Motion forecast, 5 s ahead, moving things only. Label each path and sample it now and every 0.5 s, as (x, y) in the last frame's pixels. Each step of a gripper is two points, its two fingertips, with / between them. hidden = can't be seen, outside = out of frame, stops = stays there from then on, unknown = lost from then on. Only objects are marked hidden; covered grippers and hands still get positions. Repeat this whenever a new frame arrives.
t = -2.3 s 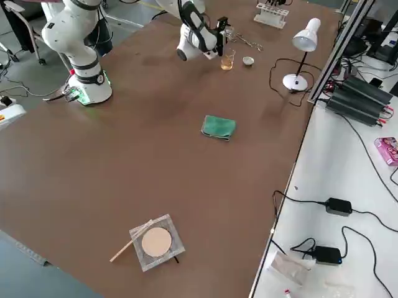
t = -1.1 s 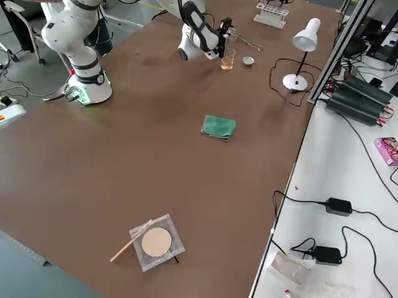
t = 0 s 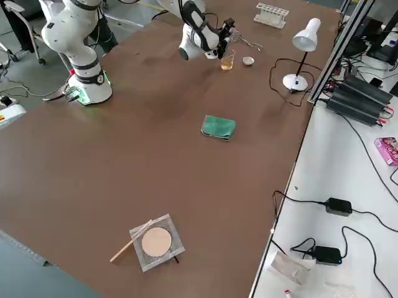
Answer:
clear glass beaker: (231, 37) (231, 37) (231, 38) (231, 38) (232, 37) (234, 36) (235, 38) (237, 41) (227, 52) (211, 69) (194, 85)
robot's right gripper: (233, 30)/(235, 25) (233, 30)/(235, 25) (233, 30)/(236, 25) (233, 30)/(236, 26) (233, 31)/(236, 26) (236, 33)/(238, 27) (240, 28)/(241, 20) (241, 35)/(241, 28) (232, 49)/(230, 41) (217, 64)/(212, 58) (200, 85)/(194, 80)

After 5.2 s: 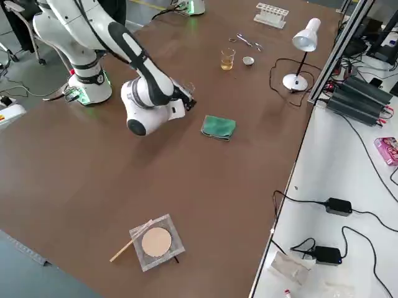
clear glass beaker: (187, 92) (184, 99) (180, 107) (176, 112) (171, 116) (168, 119) stops
robot's right gripper: (191, 94)/(185, 88) (184, 103)/(177, 99) (186, 106)/(179, 103) (181, 114)/(173, 111) (176, 117)/(169, 115) (174, 117)/(167, 115) (174, 117)/(166, 115) (176, 118)/(163, 115) (177, 119)/(160, 115) (176, 116)/(158, 112) (175, 113)/(157, 109)

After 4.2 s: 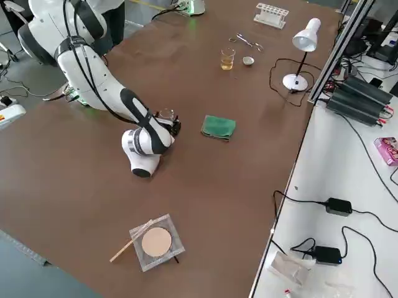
robot's right gripper: (177, 118)/(159, 114) (176, 115)/(158, 111) (175, 111)/(157, 108) (177, 108)/(158, 104) (182, 97)/(163, 89) (184, 94)/(166, 81) (190, 92)/(175, 74) (196, 89)/(185, 69) (204, 83)/(197, 60) (208, 78)/(205, 55) (210, 72)/(214, 52)

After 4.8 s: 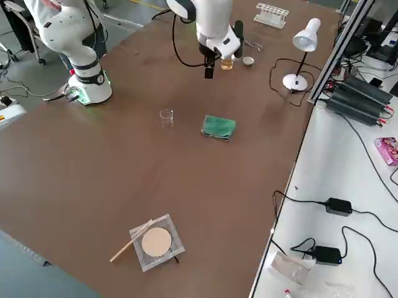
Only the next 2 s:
robot's right gripper: (208, 76)/(210, 55) (210, 68)/(216, 50) (207, 57)/(215, 39) (199, 50)/(212, 33) (194, 51)/(208, 36)

